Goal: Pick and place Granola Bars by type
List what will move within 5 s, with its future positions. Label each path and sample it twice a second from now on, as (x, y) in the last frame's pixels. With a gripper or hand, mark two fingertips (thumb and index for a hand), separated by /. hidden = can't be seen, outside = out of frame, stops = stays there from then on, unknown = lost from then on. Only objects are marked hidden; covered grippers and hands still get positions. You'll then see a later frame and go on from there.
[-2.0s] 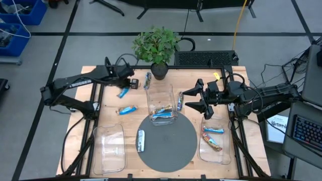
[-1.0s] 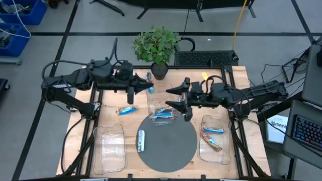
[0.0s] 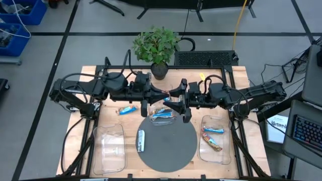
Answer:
blue and orange granola bar: (167, 97) (167, 97) (178, 94) (194, 101) (203, 116) (210, 132) (211, 135) (212, 137) stops
robot's left gripper: (169, 93)/(169, 94) (169, 93)/(169, 94) (165, 86)/(165, 98) (149, 86)/(151, 99) (144, 90)/(147, 103) (150, 100)/(153, 112) (153, 105)/(155, 117) stops
robot's right gripper: (163, 102)/(163, 93) (163, 99)/(163, 98) (173, 94)/(173, 94) (193, 100)/(193, 100) (206, 116)/(206, 115) (210, 130)/(210, 130) (213, 137)/(213, 137) (211, 137)/(211, 137) (210, 141)/(212, 138) (209, 141)/(211, 136) (199, 124)/(201, 120)

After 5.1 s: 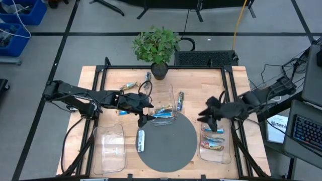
blue and white granola bar: (180, 101) (180, 101) (180, 101) (180, 101) (180, 101) (180, 101) (180, 101) (180, 101) (180, 101) (180, 100) (185, 95)
robot's right gripper: (198, 119)/(199, 115) (191, 87)/(193, 83) (184, 67)/(189, 63) (183, 73)/(191, 70) (183, 78)/(192, 78) (183, 85)/(192, 86) (179, 93)/(187, 95) (176, 95)/(184, 97) (178, 96)/(182, 97) (180, 95)/(181, 96) (185, 91)/(185, 91)

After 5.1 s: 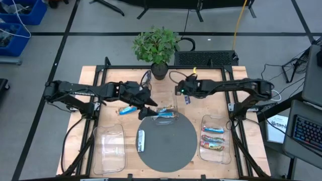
blue and white granola bar: (186, 95) (185, 88) (185, 81) (179, 77) (165, 78) (160, 77) (154, 78) (154, 79) (155, 81) (150, 80) (130, 76)
robot's left gripper: (158, 106)/(158, 115) (162, 90)/(161, 99) (145, 69)/(144, 79) (140, 67)/(140, 80) (150, 70)/(150, 86) (157, 73)/(157, 89) (161, 76)/(161, 93) (163, 80)/(162, 91) (162, 85)/(162, 86) (159, 82)/(159, 83) (135, 81)/(135, 81)
robot's right gripper: (185, 88)/(185, 88) (186, 76)/(186, 76) (185, 70)/(185, 70) (179, 71)/(179, 71) (163, 73)/(163, 73) (159, 72)/(159, 72) (153, 74)/(153, 74) (153, 73)/(153, 73) (153, 74)/(153, 73) (157, 74)/(159, 66) (178, 64)/(184, 54)

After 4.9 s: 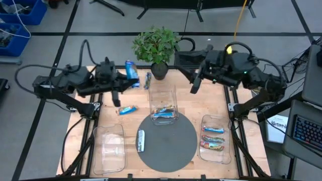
blue and white granola bar: (132, 74) (124, 87) (121, 105) (119, 119) (114, 130) (111, 134) (111, 135) (112, 134) (113, 133) (116, 131) (117, 133)
robot's left gripper: (139, 78)/(139, 79) (127, 93)/(127, 94) (120, 109)/(121, 110) (115, 124)/(115, 124) (108, 133)/(108, 133) (104, 135)/(104, 136) (106, 136)/(106, 137) (107, 136)/(107, 136) (109, 134)/(109, 135) (112, 132)/(112, 133) (112, 131)/(113, 134)
robot's right gripper: (175, 65)/(180, 55) (181, 66)/(187, 56) (180, 72)/(185, 63) (181, 74)/(186, 66) stops

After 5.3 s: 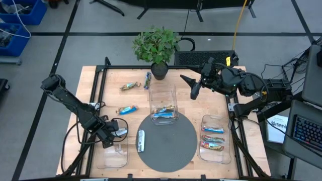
robot's left gripper: (111, 131)/(112, 137) (115, 132)/(116, 142) (127, 126)/(127, 137) (136, 113)/(134, 125) (138, 105)/(136, 117) (138, 105)/(135, 117) (141, 106)/(137, 117) (142, 106)/(137, 117) (142, 106)/(137, 117) (147, 119)/(139, 127) (147, 128)/(138, 133)
robot's right gripper: (181, 74)/(186, 66) (181, 74)/(186, 66) (181, 75)/(186, 67) (194, 84)/(199, 77) (195, 96)/(196, 89) (194, 102)/(195, 95) (194, 103)/(194, 95) (195, 105)/(195, 99) (200, 108)/(199, 101) stops

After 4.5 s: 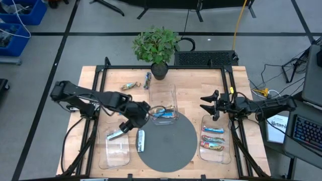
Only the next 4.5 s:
white and blue granola bar: (141, 141) (141, 141) (141, 141) hidden hidden hidden hidden hidden hidden (139, 101)
human hand: outside outside outside outside outside outside outside (84, 32)/(82, 37) (96, 28)/(93, 33) (130, 13)/(126, 17)
robot's left gripper: (147, 119)/(139, 127) (147, 128)/(138, 133) (146, 135)/(136, 138) (144, 140)/(135, 143) (147, 144)/(138, 147) (143, 147)/(141, 148) (152, 140)/(152, 140) (152, 127)/(152, 127) (147, 107)/(147, 107) (141, 96)/(141, 96)

